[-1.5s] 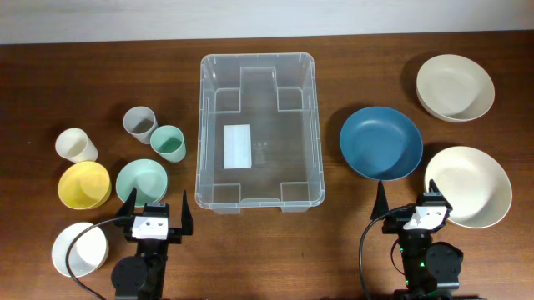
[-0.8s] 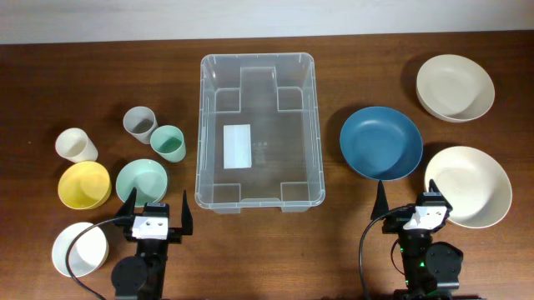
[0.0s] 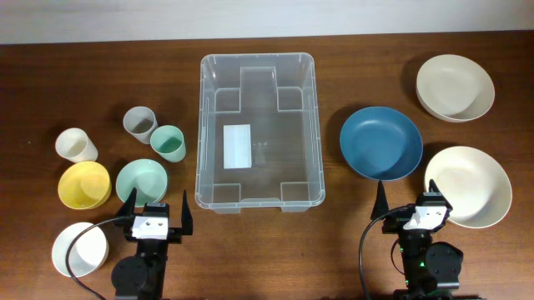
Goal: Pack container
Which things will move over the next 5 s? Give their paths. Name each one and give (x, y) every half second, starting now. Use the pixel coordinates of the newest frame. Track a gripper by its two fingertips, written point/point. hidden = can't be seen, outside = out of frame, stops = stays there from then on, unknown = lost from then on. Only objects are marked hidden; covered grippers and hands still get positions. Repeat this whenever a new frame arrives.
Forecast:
robot's left gripper: (137, 189)/(183, 191) (137, 189)/(183, 191) (137, 189)/(183, 191) (137, 189)/(183, 191) (135, 191)/(181, 190) (118, 174)/(167, 167) (125, 155)/(173, 150) (126, 159)/(173, 154) stops
robot's right gripper: (381, 182)/(426, 182) (381, 182)/(426, 182) (381, 182)/(426, 182) (381, 182)/(425, 182) (380, 186)/(422, 188) (383, 168)/(427, 172) (395, 120)/(443, 124) (410, 128)/(448, 136) (397, 129)/(431, 136) (392, 135)/(424, 142) (393, 136)/(420, 142)

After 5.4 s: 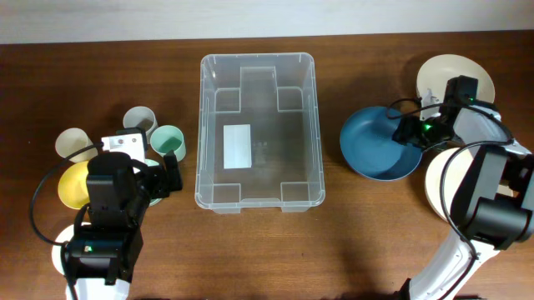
blue bowl: (381, 143) (370, 132) (368, 131) (373, 58) (283, 95) (262, 114) (260, 119) stops
robot's left gripper: (123, 160)/(171, 154) (123, 160)/(171, 154) (123, 160)/(171, 154) (123, 160)/(171, 154) (83, 162)/(131, 144) (78, 166)/(126, 145) stops
robot's right gripper: (393, 138)/(410, 142) (398, 138)/(398, 138) (400, 136)/(400, 136) (409, 62)/(409, 62) (301, 80)/(301, 80) (292, 95)/(292, 95) (283, 97)/(305, 84) (382, 45)/(421, 33) (404, 92)/(438, 85) (396, 101)/(427, 94) (412, 98)/(442, 94)

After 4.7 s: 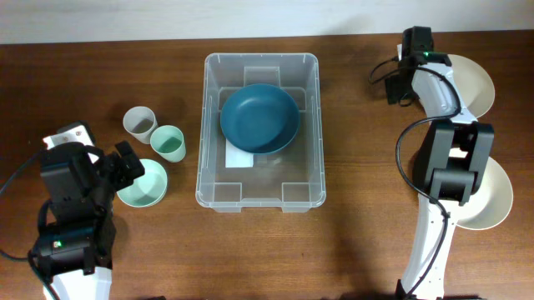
beige bowl: (455, 88) (460, 88) (465, 88) (455, 68) (435, 32) (316, 39) (261, 95) (258, 118) stops
robot's right gripper: (398, 96)/(429, 90) (419, 99)/(446, 96) (424, 99)/(431, 98) (427, 97)/(427, 97) (396, 55)/(396, 55) (258, 92)/(258, 92) (241, 127)/(241, 126) (261, 107)/(273, 94) (424, 99)/(443, 106) (434, 163)/(452, 174) (427, 171)/(446, 182)

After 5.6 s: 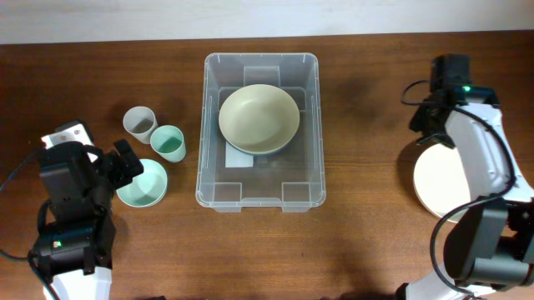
cream bowl: (457, 182) (457, 182) (458, 182) (463, 174) (467, 164) (370, 44) (262, 82) (259, 115) stops
robot's right gripper: (424, 127)/(446, 137) (409, 156)/(428, 166) (421, 161)/(440, 172) (431, 167)/(431, 167) (427, 139)/(427, 139) (322, 79)/(322, 79) (250, 126)/(250, 126) (246, 144)/(248, 130) (356, 49)/(356, 49) (333, 89)/(333, 89) (321, 90)/(321, 90)

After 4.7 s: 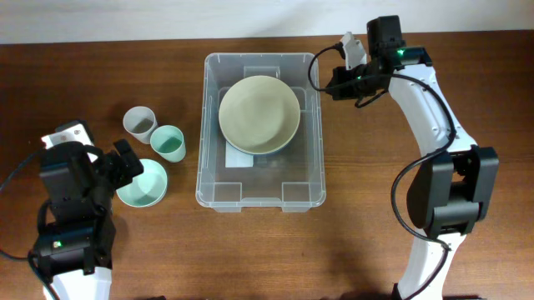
gray cup: (141, 124) (141, 124) (141, 124) (141, 124) (141, 124) (141, 124) (141, 124) (142, 120) (144, 113) (172, 118) (238, 140)
robot's left gripper: (76, 165)/(123, 144) (76, 165)/(123, 144) (76, 165)/(123, 144) (76, 165)/(123, 144) (78, 173)/(126, 153) (87, 134)/(132, 118) (92, 138)/(133, 122) (109, 134)/(144, 119) (131, 122)/(137, 120) (131, 90)/(131, 89) (229, 104)/(229, 104)
robot's right gripper: (325, 90)/(325, 90) (324, 90)/(324, 90) (320, 94)/(320, 94) (335, 98)/(335, 98) (408, 84)/(438, 90) (418, 111)/(448, 118) (418, 114)/(448, 121) (417, 116)/(448, 123) (417, 119)/(448, 126) (420, 118)/(451, 125) (421, 117)/(452, 123)

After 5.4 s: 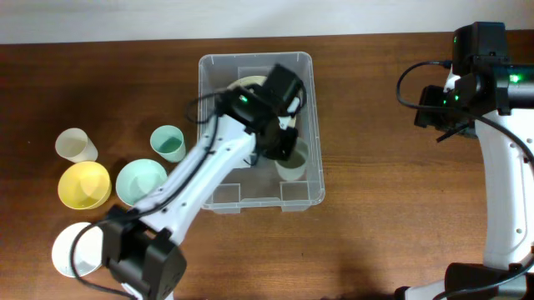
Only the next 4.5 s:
gray cup: (291, 158) (293, 170) (294, 183) (294, 185) stops
green cup: (169, 143) (169, 143) (169, 143) (169, 143) (169, 143) (171, 137) (213, 122) (279, 153) (303, 182) (298, 184)
robot's left gripper: (277, 148)/(277, 148) (278, 169)/(278, 169) (269, 172)/(293, 181) (173, 95)/(209, 95) (135, 146)/(165, 136) (160, 148)/(160, 148) (186, 104)/(186, 104) (281, 159)/(281, 159) (289, 178)/(289, 178) (264, 166)/(286, 175)

